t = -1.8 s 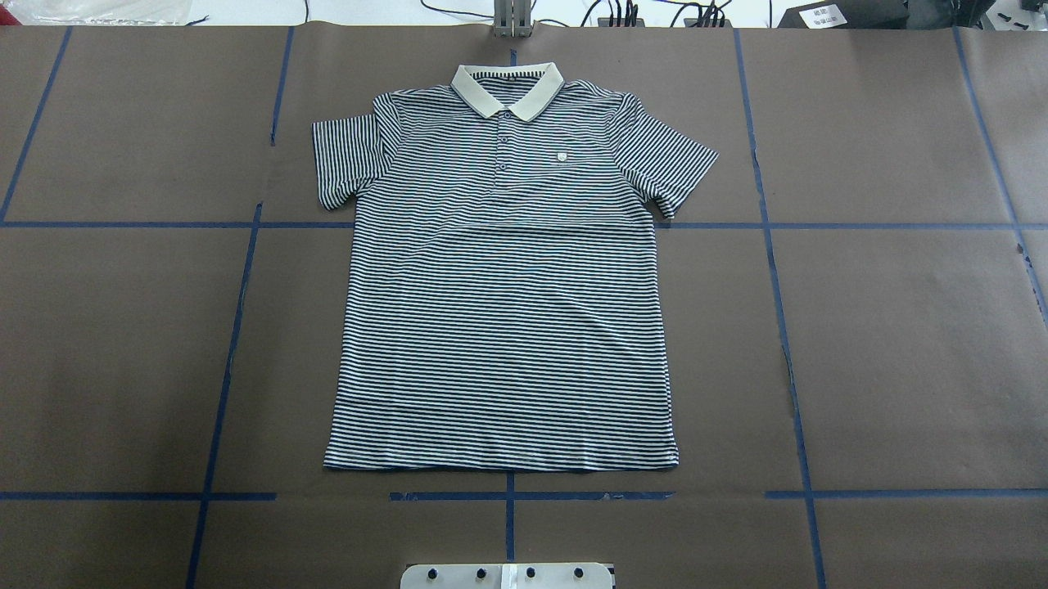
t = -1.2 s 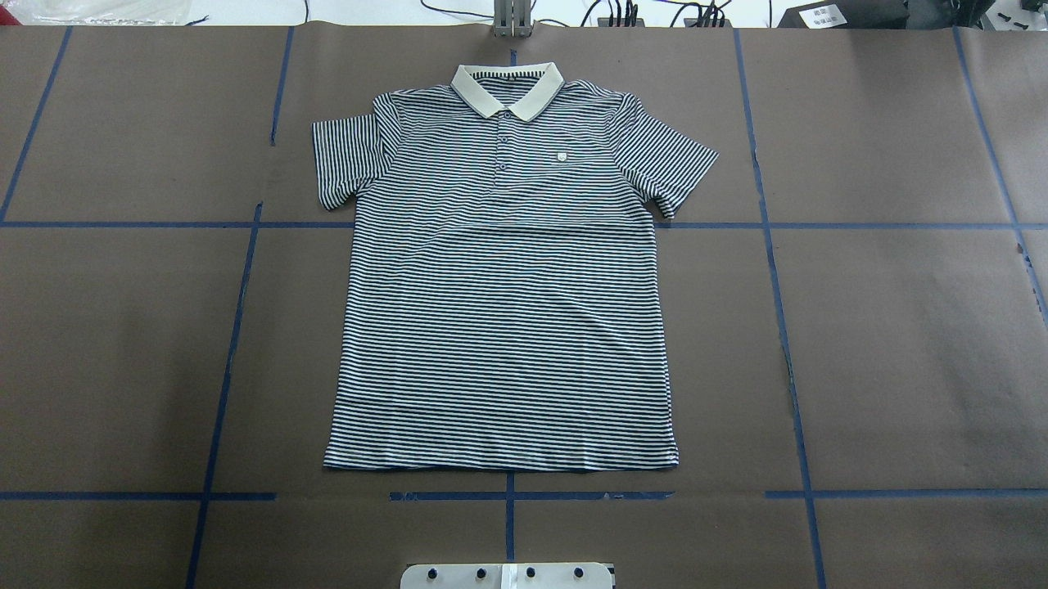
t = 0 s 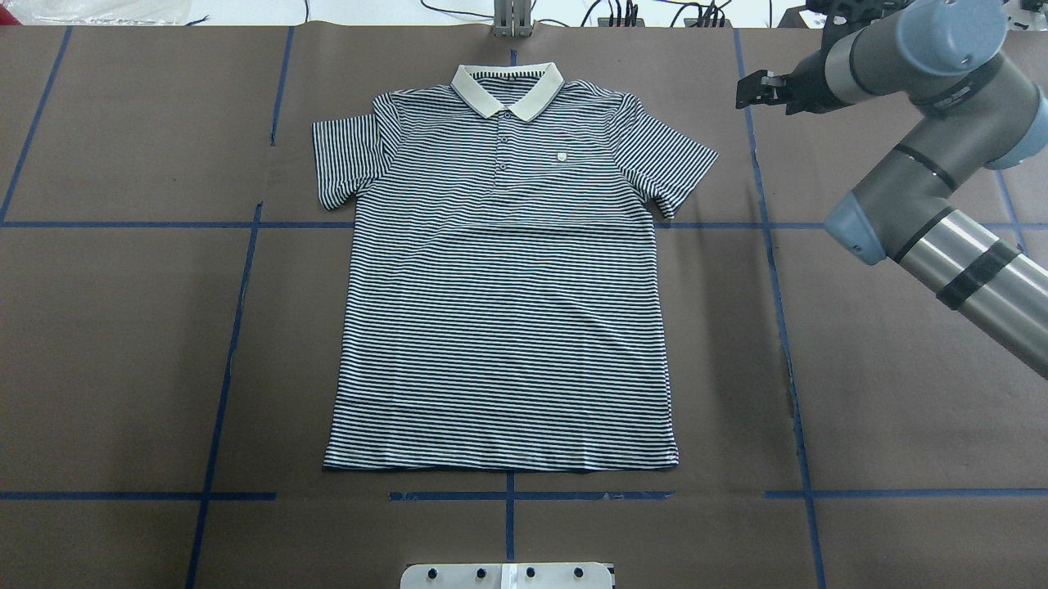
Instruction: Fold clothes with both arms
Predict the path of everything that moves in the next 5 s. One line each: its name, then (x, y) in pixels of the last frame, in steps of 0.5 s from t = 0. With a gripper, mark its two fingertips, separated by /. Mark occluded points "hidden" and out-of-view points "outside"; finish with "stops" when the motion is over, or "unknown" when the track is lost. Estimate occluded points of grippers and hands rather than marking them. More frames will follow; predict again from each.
robot's left gripper: outside outside outside outside outside outside outside outside outside outside/(38, 60) (146, 35)/(200, 50)
robot's right gripper: (736, 105)/(785, 110) (697, 138)/(733, 142) (690, 152)/(723, 156) (693, 157)/(719, 160) (696, 150)/(696, 150) (649, 128)/(649, 128) (590, 128)/(591, 128) (578, 129)/(579, 129) (566, 109)/(598, 117) (623, 68)/(682, 72) (746, 55)/(804, 50)

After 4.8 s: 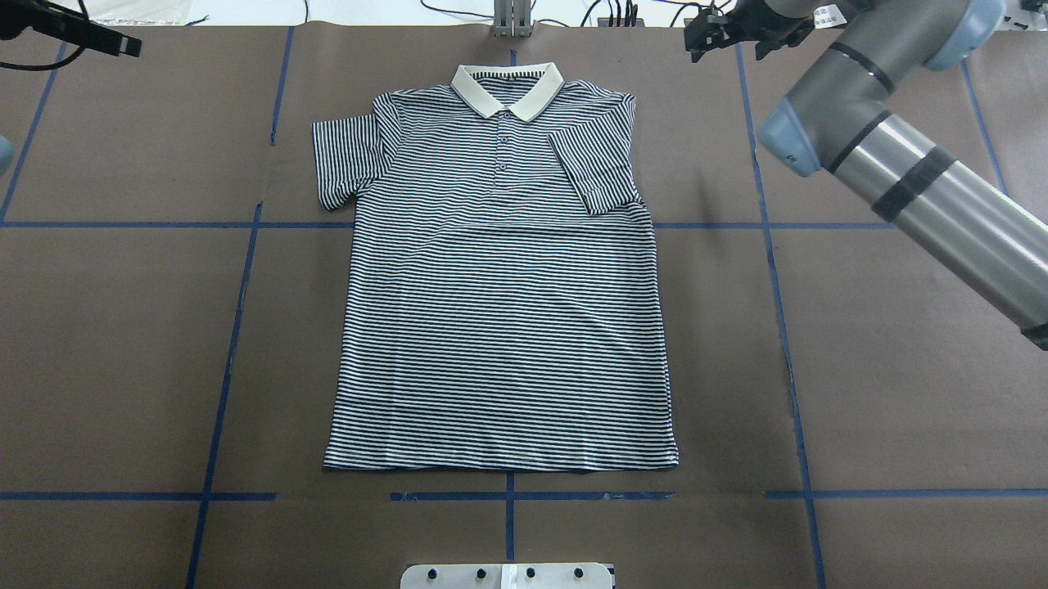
robot's left gripper: (88, 26)/(141, 49) (229, 76)/(283, 82) (276, 99)/(324, 97) (287, 103)/(328, 105) (294, 108)/(330, 110) (297, 110)/(329, 111) (303, 117)/(333, 118) (308, 123)/(337, 124) (312, 127)/(339, 128) (326, 128)/(332, 128) (350, 114)/(351, 114)
robot's right gripper: (697, 56)/(756, 54) (812, 62)/(868, 54) (829, 69)/(885, 60) (831, 70)/(888, 62) (833, 73)/(890, 64) (834, 74)/(890, 65) stops

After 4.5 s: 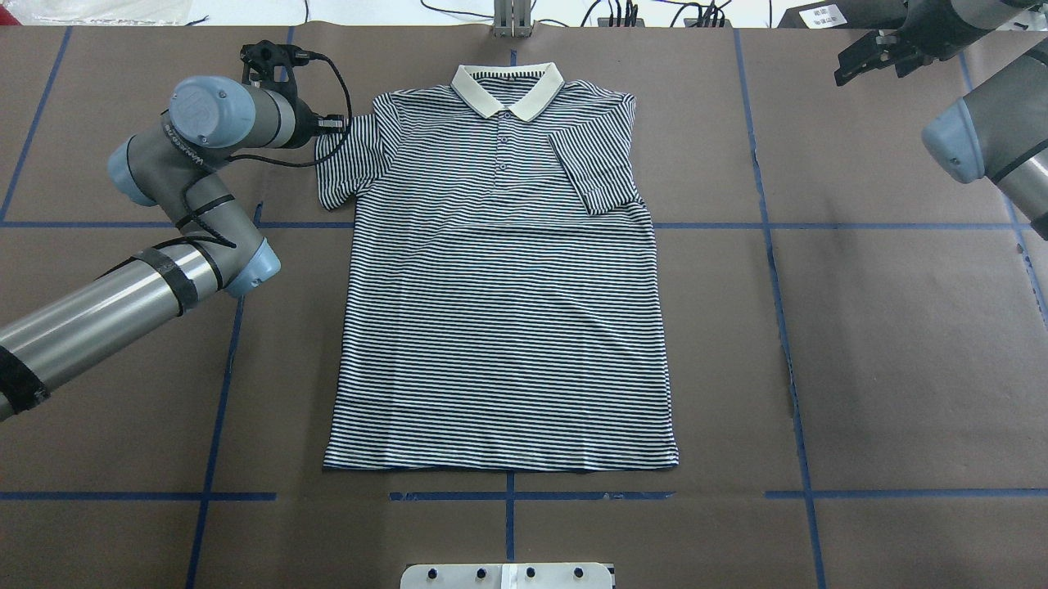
robot's left gripper: (328, 127)/(332, 127) (356, 113)/(357, 113) (434, 130)/(435, 130) (443, 131)/(447, 131) (422, 136)/(466, 140) (373, 187)/(432, 196) (353, 304)/(412, 313) (309, 400)/(367, 406) (316, 442)/(350, 444) (319, 448)/(348, 448) (324, 448)/(349, 449)
robot's right gripper: (838, 80)/(894, 72) (838, 80)/(894, 72) (838, 80)/(894, 72) (836, 81)/(892, 73) (802, 78)/(860, 79) (710, 167)/(769, 182) (666, 325)/(730, 343) (649, 405)/(713, 421) stops

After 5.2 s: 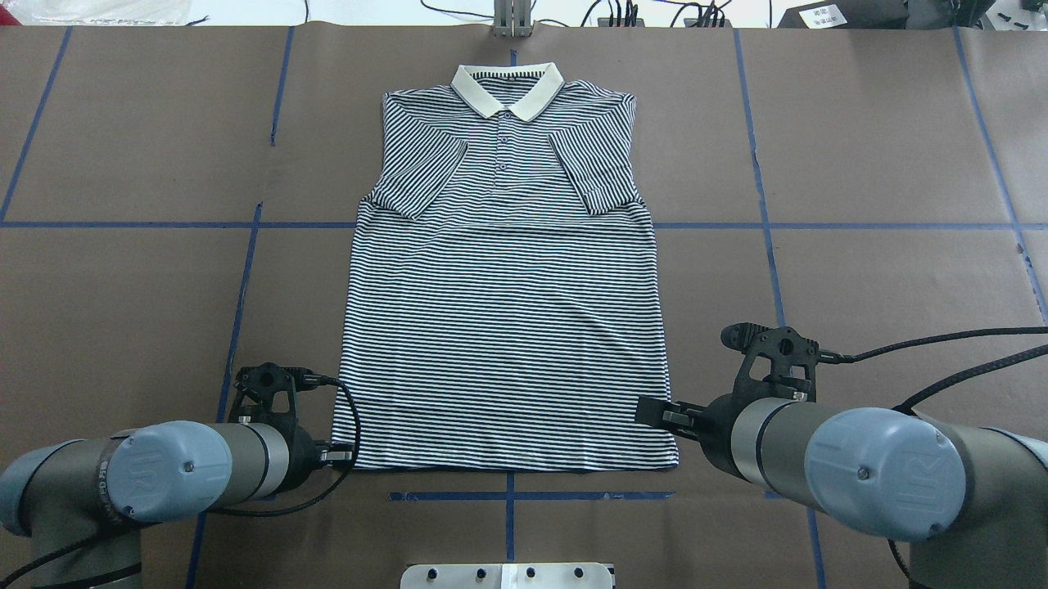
robot's right gripper: (647, 410)/(712, 425) (648, 410)/(712, 425) (654, 422)/(707, 437) (660, 444)/(697, 454) (661, 457)/(692, 464) (661, 453)/(691, 459) (661, 452)/(691, 458) (643, 448)/(672, 453) (648, 441)/(670, 445) (653, 439)/(672, 442) (651, 439)/(681, 443)

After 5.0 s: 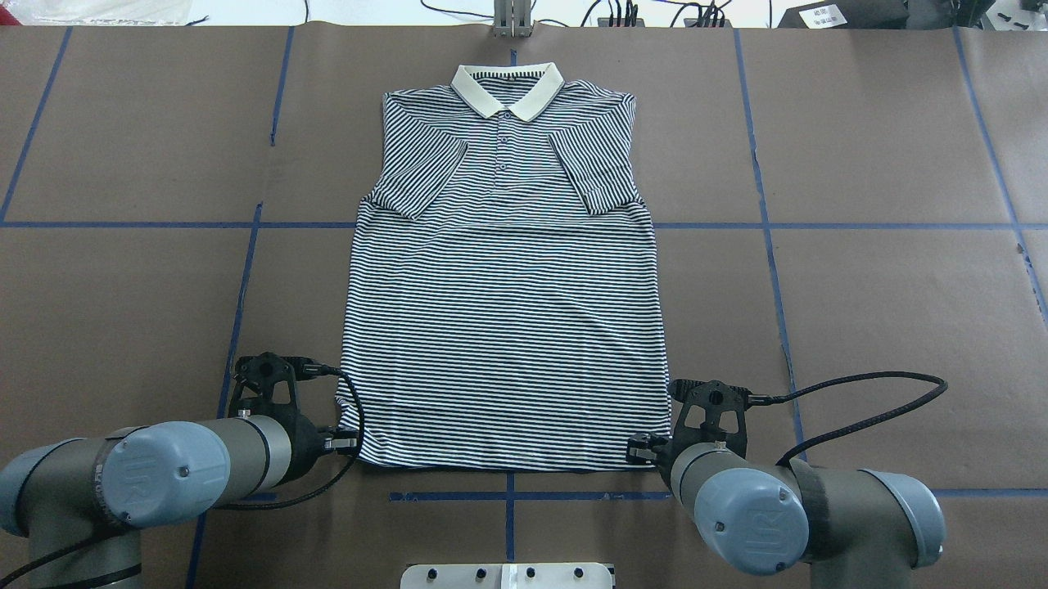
striped polo shirt: (506, 281) (506, 281) (506, 281) (508, 285) (514, 319) (518, 345) (517, 299) (516, 264) (515, 258) stops
robot's left gripper: (342, 431)/(343, 431) (343, 431)/(343, 431) (343, 431)/(343, 431) (342, 431)/(343, 431) (308, 467)/(310, 467) (319, 448)/(320, 448) (329, 319)/(330, 319) (332, 201)/(333, 201) (360, 153)/(361, 153) (358, 157)/(359, 157) (368, 172)/(369, 172)
robot's right gripper: (651, 439)/(681, 443) (655, 441)/(679, 444) (658, 442)/(669, 443) (662, 440)/(663, 441) (716, 460)/(717, 461) (721, 440)/(723, 440) (712, 333)/(713, 334) (688, 232)/(689, 233) (661, 180)/(662, 180) (658, 182)/(659, 182) (663, 188)/(664, 189)

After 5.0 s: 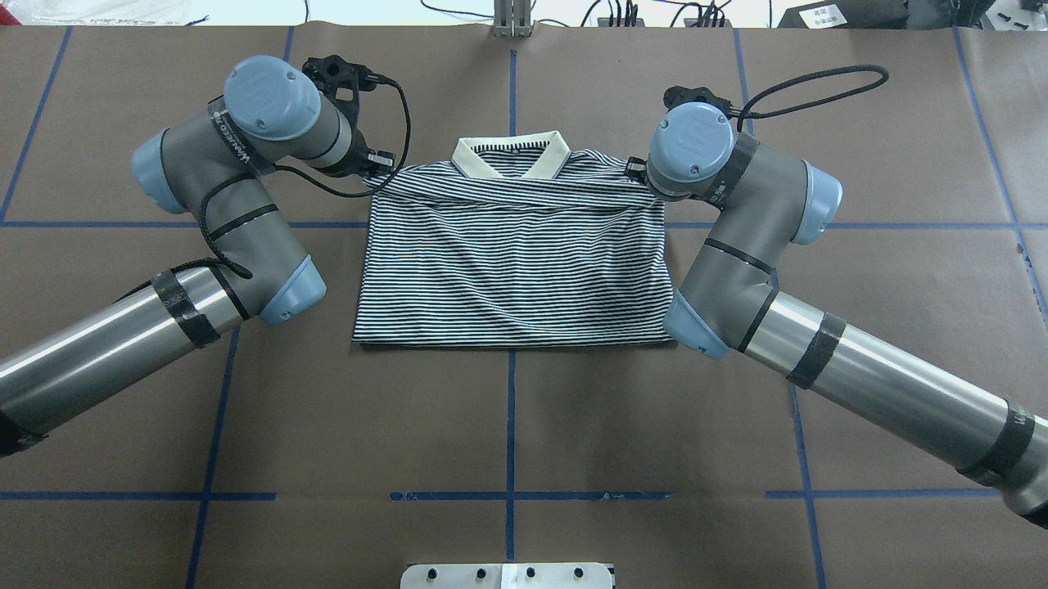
striped polo shirt: (514, 252) (514, 252) (514, 252) (514, 252) (514, 252) (514, 252) (514, 252) (497, 246) (453, 230) (425, 216) (417, 204)
robot's left gripper: (368, 171)/(368, 171) (348, 173)/(380, 181) (311, 223)/(366, 238) (342, 307)/(376, 309) (349, 318)/(375, 319) (354, 322)/(375, 323) (367, 332)/(373, 333) (347, 307)/(348, 307) (273, 188)/(274, 189) (276, 105)/(277, 106) (288, 81)/(291, 82)
robot's right gripper: (663, 188)/(664, 189) (651, 174)/(678, 178) (653, 165)/(711, 171) (658, 166)/(717, 172) (659, 166)/(718, 172) (659, 166)/(718, 172) (659, 166)/(718, 172) (659, 166)/(718, 171) (660, 166)/(719, 171) (658, 164)/(717, 170) (653, 161)/(712, 167)

